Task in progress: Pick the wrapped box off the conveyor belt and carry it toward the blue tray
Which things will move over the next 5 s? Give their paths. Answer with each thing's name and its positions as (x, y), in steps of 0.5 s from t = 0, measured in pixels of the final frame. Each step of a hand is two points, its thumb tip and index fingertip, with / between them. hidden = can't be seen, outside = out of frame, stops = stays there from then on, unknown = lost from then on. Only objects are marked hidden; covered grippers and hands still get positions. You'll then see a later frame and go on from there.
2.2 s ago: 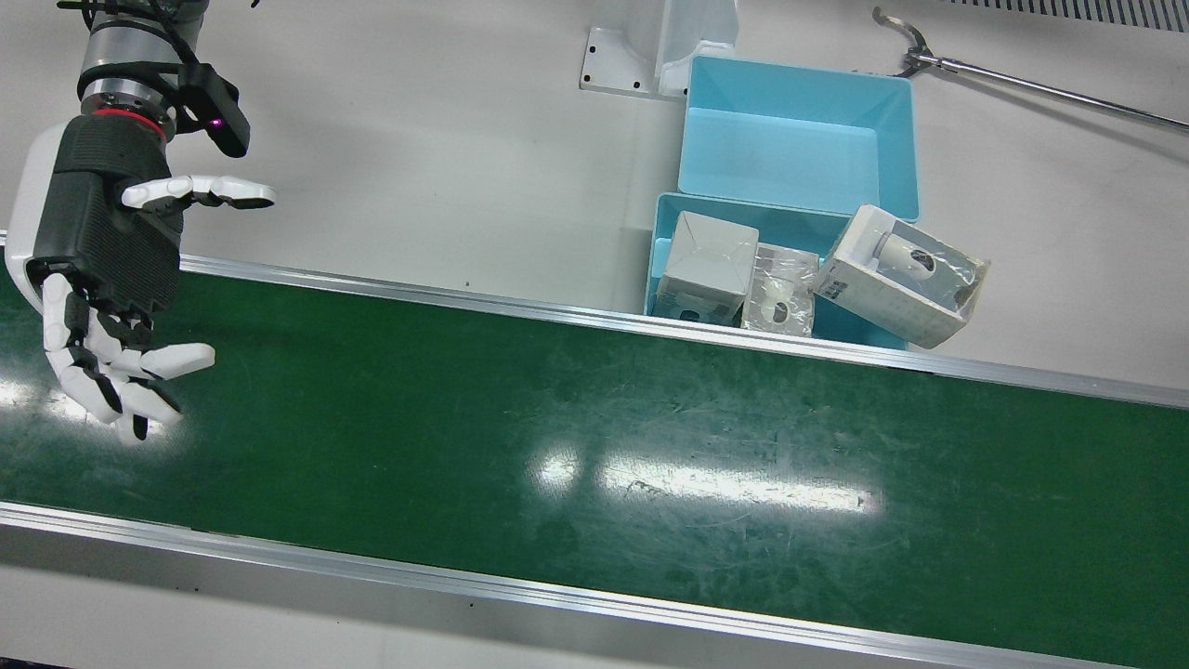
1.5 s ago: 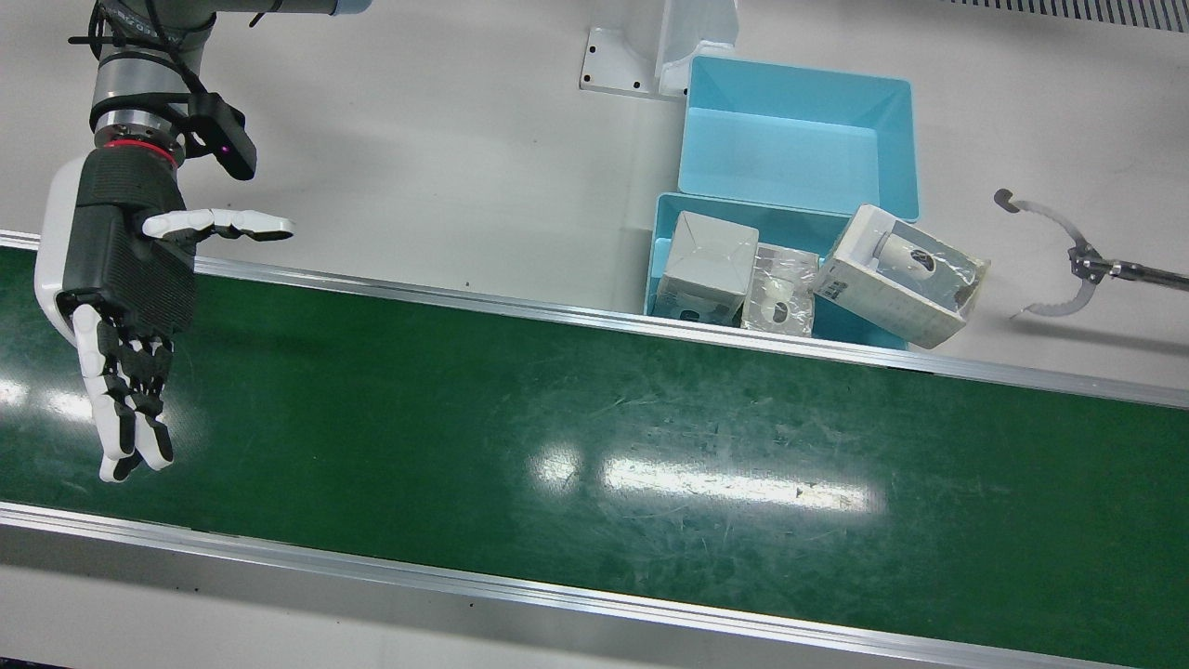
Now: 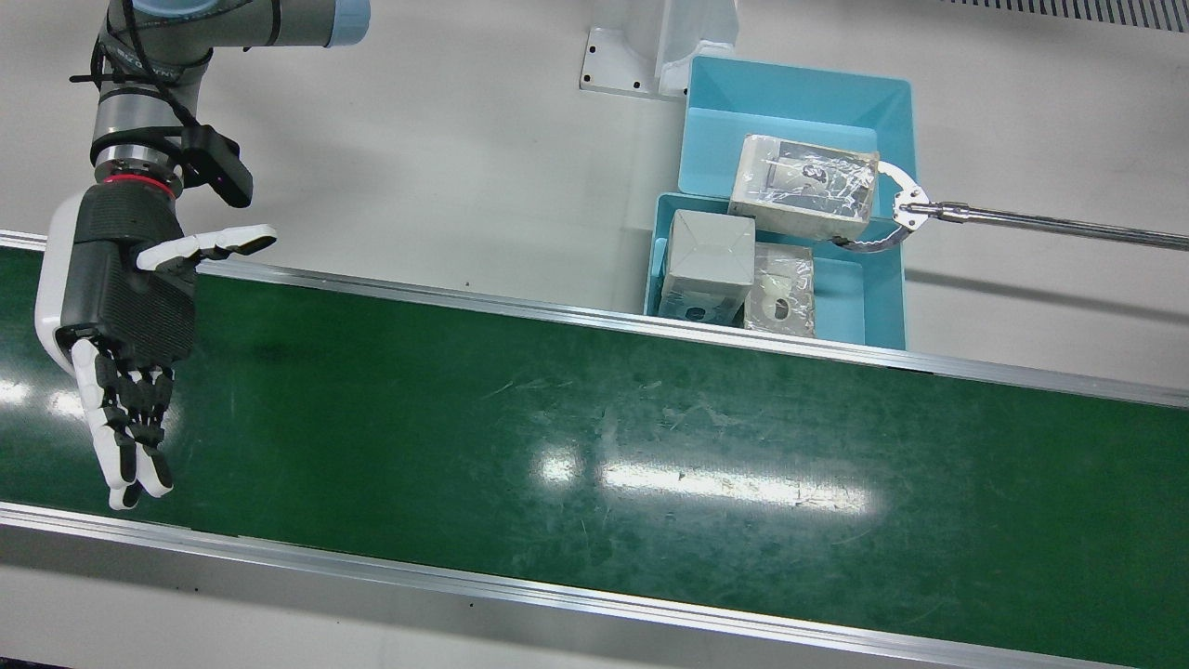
large plastic-wrapped white box: hidden hidden hidden (1183, 516) (1174, 511) (1161, 505) (1131, 495) (1100, 486) (1065, 480) (1030, 474) (985, 467)
small white box with product picture: (804, 190) (773, 201) (741, 213) (714, 223) stops
small plain white box: (706, 269) (698, 275) (690, 280) (686, 285) (700, 285) (712, 286) stops
metal reacher grabber tool: (994, 216) (974, 214) (954, 213) (953, 196) (1030, 118) (1087, 61) (1072, 86) (1059, 106) stops
five-fingered robot hand: (273, 236)/(165, 489) (278, 241)/(169, 485) (284, 247)/(173, 481) (289, 250)/(178, 477) (291, 246)/(183, 476) (294, 243)/(188, 475) stops

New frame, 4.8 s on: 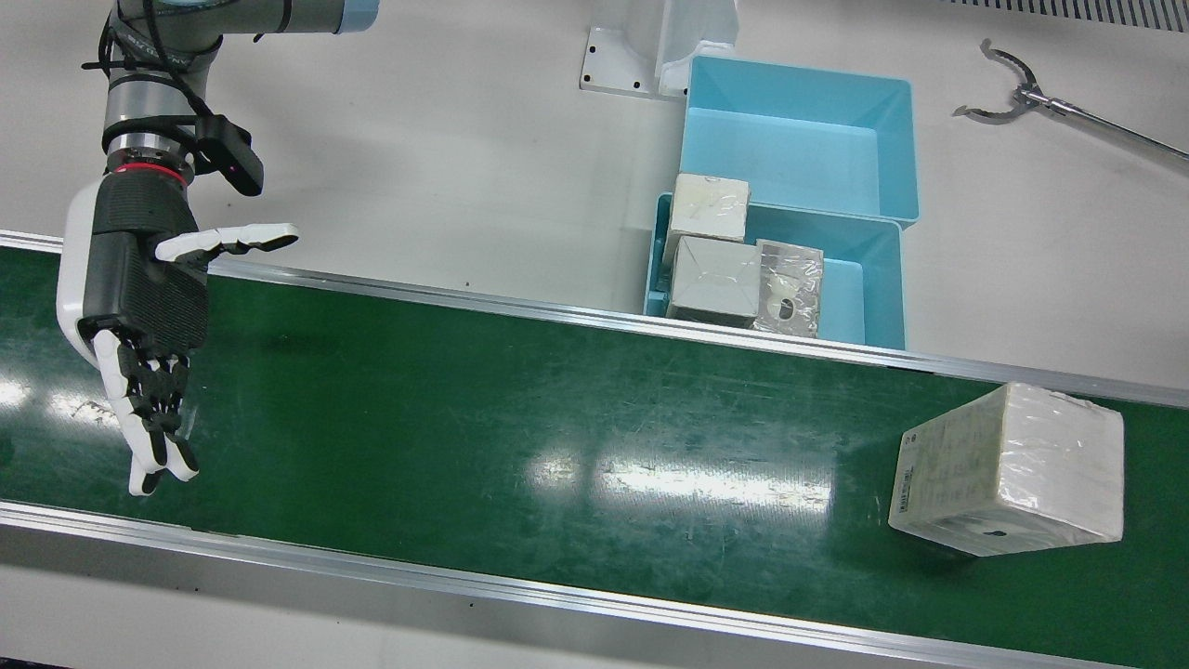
large plastic-wrapped white box: (1009, 470) (948, 462) (893, 454) (845, 448) (805, 442) (765, 435) (714, 428) (657, 420) (600, 412) (548, 405) (498, 398)
five-fingered robot hand: (295, 236)/(193, 474) (297, 236)/(196, 474) (298, 237)/(198, 474) (301, 238)/(201, 474) (318, 237)/(225, 473) (335, 236)/(250, 472) (355, 241)/(276, 476) (376, 250)/(303, 482) (397, 258)/(329, 488) (418, 267)/(354, 493) (439, 276)/(379, 498)

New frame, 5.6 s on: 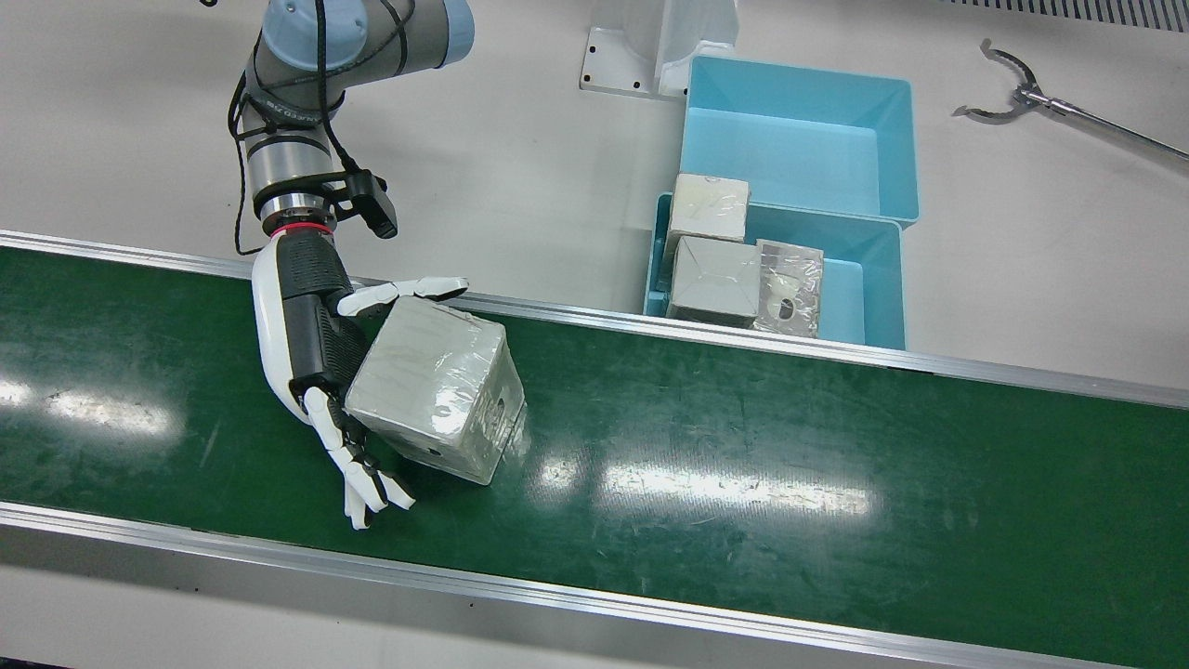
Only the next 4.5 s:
large plastic-wrapped white box: (437, 390) (458, 350) (479, 309) (529, 268) (692, 221) (765, 222) (815, 236) (844, 243) stops
five-fingered robot hand: (464, 286)/(409, 504) (479, 255)/(439, 458) (494, 224)/(468, 412) (537, 192)/(523, 364) (698, 157)/(677, 308) (765, 141)/(759, 307) (808, 128)/(823, 320) (797, 127)/(811, 305) (704, 142)/(684, 249) (648, 151)/(607, 216)

